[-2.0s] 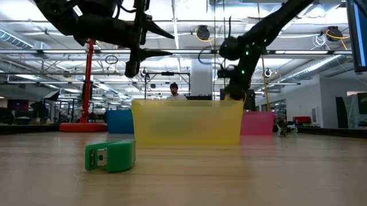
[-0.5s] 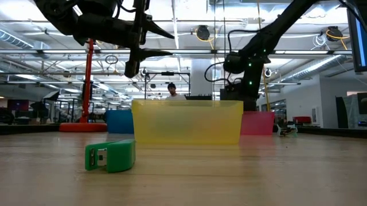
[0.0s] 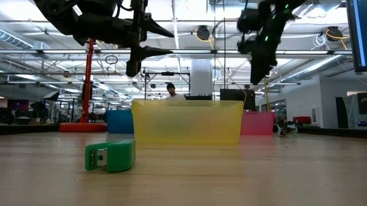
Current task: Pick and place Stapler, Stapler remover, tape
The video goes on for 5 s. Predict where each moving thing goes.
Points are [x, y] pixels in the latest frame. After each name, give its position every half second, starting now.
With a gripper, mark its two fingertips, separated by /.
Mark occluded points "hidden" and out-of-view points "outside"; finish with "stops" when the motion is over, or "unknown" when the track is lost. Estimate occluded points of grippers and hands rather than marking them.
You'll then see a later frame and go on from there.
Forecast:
blue tape roll: hidden hidden hidden hidden hidden hidden hidden hidden hidden [356, 34] [288, 16]
robot's left gripper: [172, 51]/[175, 36] [172, 47]/[172, 32] [170, 51]/[170, 36] [170, 50]/[170, 36] [170, 50]/[170, 36] [170, 50]/[170, 36] [170, 50]/[170, 35] [170, 50]/[170, 36] [170, 50]/[170, 36] [174, 35]/[173, 19] [176, 16]/outside
robot's right gripper: [252, 85]/[254, 86] [301, 32]/[299, 40] outside outside outside outside outside outside outside outside [265, 13]/[265, 17]

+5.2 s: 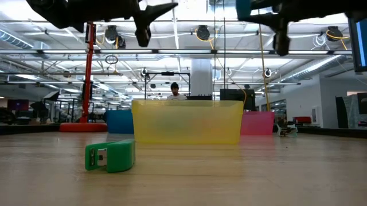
blue tape roll: [243, 5] [208, 7] [204, 7] [204, 8] [200, 14] [196, 22] [209, 64] hidden hidden hidden hidden
robot's left gripper: [176, 2]/outside outside [191, 1]/outside [209, 3]/outside outside [206, 16]/[207, 13] [220, 62]/[222, 61] [221, 95]/[223, 95] [214, 105]/[216, 104] [214, 108]/[216, 106] [213, 108]/[221, 104]
robot's right gripper: [239, 15]/[239, 18] [204, 17]/[204, 21] [200, 16]/[201, 19] [201, 19]/[201, 23] [205, 19]/[205, 31] [230, 3]/[227, 21] [246, 1]/[244, 11] stops

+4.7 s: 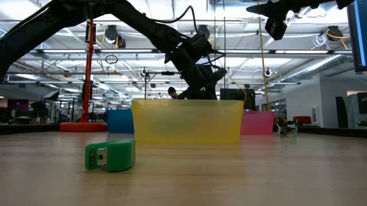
robot's left gripper: [214, 108]/[218, 106] [213, 108]/[222, 103] [215, 77]/[221, 69] [222, 45]/[226, 33] [224, 40]/[227, 27] [223, 28]/[225, 13] [220, 10]/outside outside outside outside outside
robot's right gripper: [249, 1]/[247, 10] outside/[248, 9] [325, 21]/[325, 33] outside outside outside outside outside outside outside outside

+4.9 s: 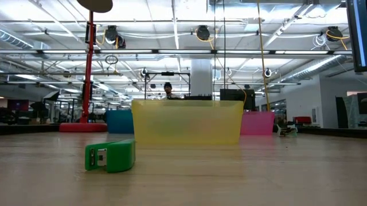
orange tape roll: hidden hidden hidden hidden hidden hidden [259, 58] [239, 86] [241, 97] [243, 107] hidden
robot's left gripper: outside [114, 3]/outside [98, 19]/[84, 1] [89, 16]/outside [87, 17]/outside [82, 14]/outside [74, 6]/outside [74, 0]/outside [83, 0]/outside [86, 2]/outside [87, 3]/outside
robot's right gripper: outside outside outside outside outside outside [258, 68]/[259, 69] [239, 89]/[241, 89] [250, 107]/[251, 107] [247, 115]/[249, 114] [247, 115]/[250, 113]

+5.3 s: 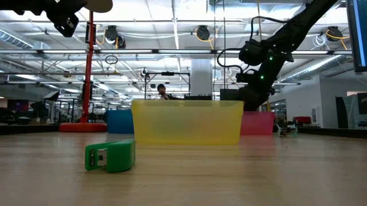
robot's left gripper: [87, 3]/outside outside [79, 3]/outside outside outside outside outside outside outside outside outside
robot's right gripper: [244, 114]/[249, 112] [237, 90]/[242, 92] [238, 51]/[242, 57] stops

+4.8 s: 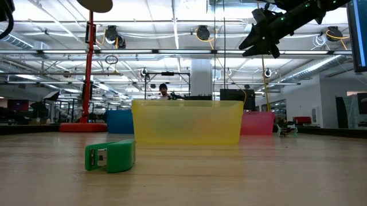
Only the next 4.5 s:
gray stapler: hidden hidden hidden hidden hidden hidden hidden hidden [3, 40] [73, 38]
robot's left gripper: outside outside outside outside outside outside outside outside outside [71, 48]/[71, 48]

